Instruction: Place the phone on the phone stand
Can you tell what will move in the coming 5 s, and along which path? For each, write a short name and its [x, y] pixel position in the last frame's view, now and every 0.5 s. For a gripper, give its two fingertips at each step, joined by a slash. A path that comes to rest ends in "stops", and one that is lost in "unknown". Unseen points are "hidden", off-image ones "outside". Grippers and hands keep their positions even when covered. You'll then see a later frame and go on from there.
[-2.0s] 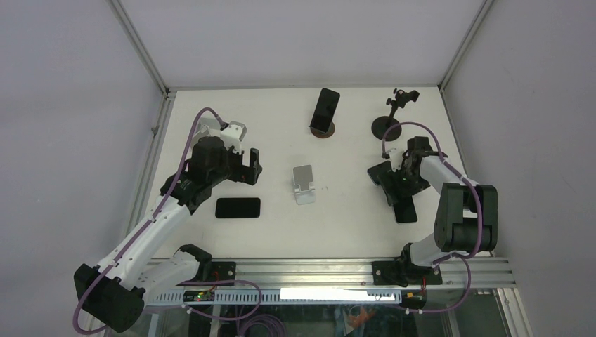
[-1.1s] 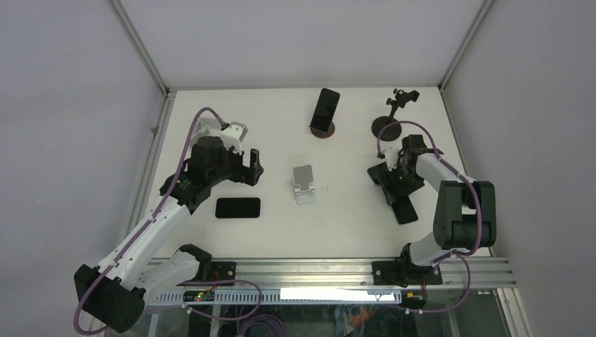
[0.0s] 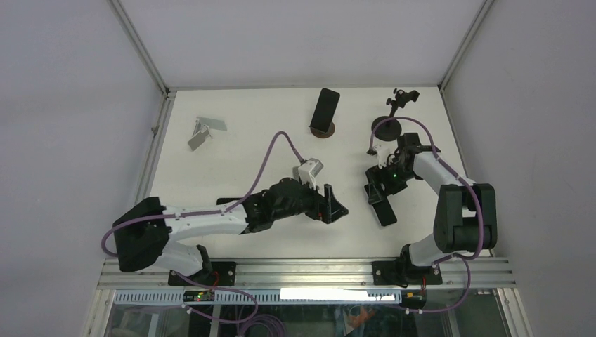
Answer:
black smartphone with light rim: [381, 205] [376, 205] [373, 204] [372, 203] [370, 201] [360, 207] [345, 217] [336, 219] [337, 219] [339, 214] [341, 219]
robot's left gripper: [330, 202]/[347, 210] [353, 211]/[369, 213] [357, 211]/[369, 211] [368, 207]/[372, 207] [369, 205]/[370, 204] [358, 211]/[359, 211] [341, 222]/[342, 223] [330, 222]/[331, 223] [331, 225]/[331, 226] [333, 214]/[334, 215] [337, 221]/[337, 222]
robot's right gripper: [370, 201]/[383, 194] [365, 201]/[378, 195] [363, 200]/[375, 195] [362, 200]/[375, 196] [362, 196]/[374, 192] [364, 194]/[377, 186] [364, 193]/[374, 177] [359, 198]/[362, 177] [356, 207]/[357, 186] [351, 215]/[349, 195] [347, 214]/[346, 203]

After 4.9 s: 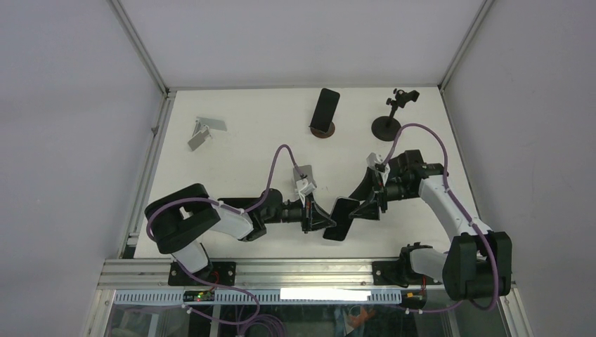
black smartphone with light rim: [341, 219] [342, 219] [343, 219] [350, 208] [353, 206] [354, 206] [354, 205] [340, 178] [308, 166] [302, 169] [299, 168]
robot's left gripper: [336, 221]/[336, 221] [338, 219]/[338, 220] [338, 215]/[339, 220] [324, 200]/[330, 213] [299, 184]/[314, 200] [285, 166]/[305, 174] [282, 168]/[302, 176] [272, 169]/[292, 176] [255, 178]/[276, 192] stops
robot's right gripper: [348, 215]/[346, 201] [346, 213]/[345, 205] [345, 210]/[345, 208] [352, 199]/[352, 198] [355, 196]/[355, 195] [355, 196]/[356, 195] [356, 196]/[356, 194] [339, 171]/[339, 169] [305, 156]/[305, 154] [300, 162]/[299, 161] [297, 161]/[296, 160]

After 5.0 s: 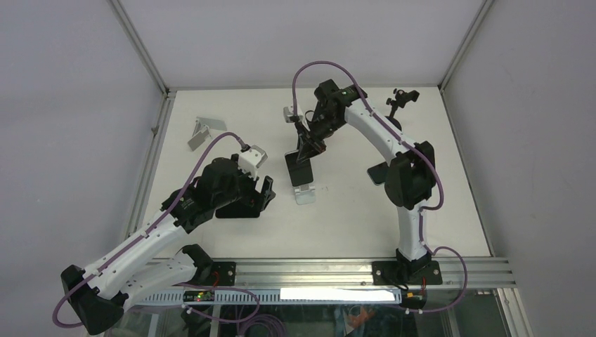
robot's left gripper: [254, 179]/[274, 194] [254, 179]/[274, 194] [255, 180]/[275, 195] [256, 180]/[276, 195] [257, 181]/[276, 197] [259, 182]/[277, 198] [270, 182]/[288, 196] [284, 185]/[301, 196] [285, 177]/[302, 187] [286, 171]/[299, 176] [301, 178]/[302, 178]
robot's right gripper: [297, 161]/[296, 159] [299, 166]/[299, 165] [301, 166]/[300, 164] [304, 170]/[302, 160] [306, 172]/[306, 155] [327, 180]/[327, 157] [353, 202]/[358, 181] [358, 202]/[365, 183] stops

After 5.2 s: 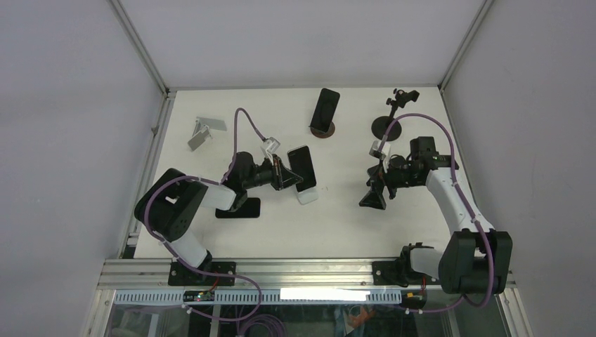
black smartphone with light rim: [302, 168] [296, 150] [289, 132] [283, 113] stops
small silver phone stand: [304, 183] [299, 165] [293, 146] [288, 127] stops
robot's left gripper: [302, 177]/[302, 177] [285, 141]/[287, 141] [285, 119]/[286, 119] [284, 121]/[285, 121] [280, 121]/[289, 125] [266, 120]/[281, 124] [249, 126]/[268, 128] [207, 130]/[230, 127] [194, 135]/[219, 132] [191, 140]/[215, 137] [188, 145]/[208, 142]

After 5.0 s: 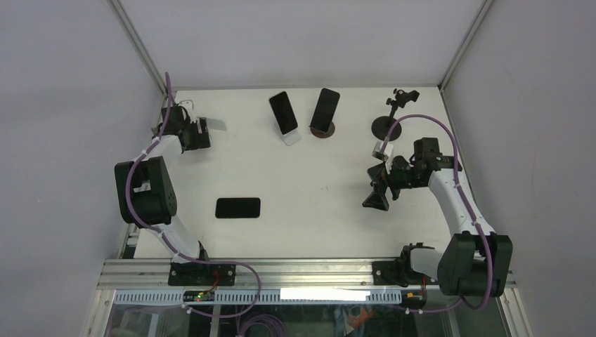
wide silver folding phone stand: [205, 131] [206, 131] [207, 130] [215, 125] [229, 118] [255, 139] [283, 166] [300, 180] [309, 191] [309, 199] [310, 200]
robot's left gripper: [189, 145]/[209, 142] [183, 139]/[203, 136] [199, 141]/[204, 140] [207, 140]/[210, 140] [219, 127]/[222, 127] [242, 151]/[245, 151] [272, 177]/[274, 178] [283, 187]/[286, 188] [293, 193]/[296, 195] [294, 198]/[297, 200] [295, 190]/[302, 197]

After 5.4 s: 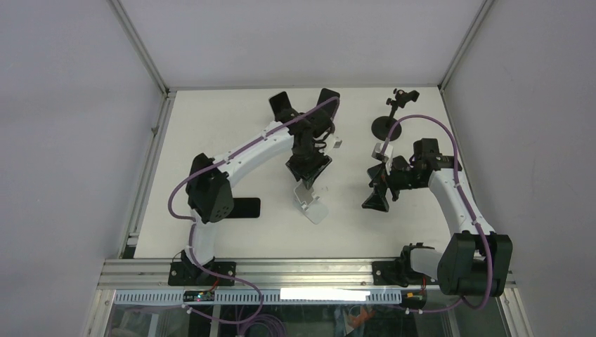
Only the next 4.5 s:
robot's left gripper: [300, 181]/[309, 189] [276, 163]/[300, 178] [245, 173]/[272, 172] [239, 195]/[262, 183] [228, 211]/[247, 190] [230, 218]/[243, 194] [230, 221]/[240, 197] [231, 218]/[241, 195] [232, 217]/[243, 194] [236, 212]/[245, 196]

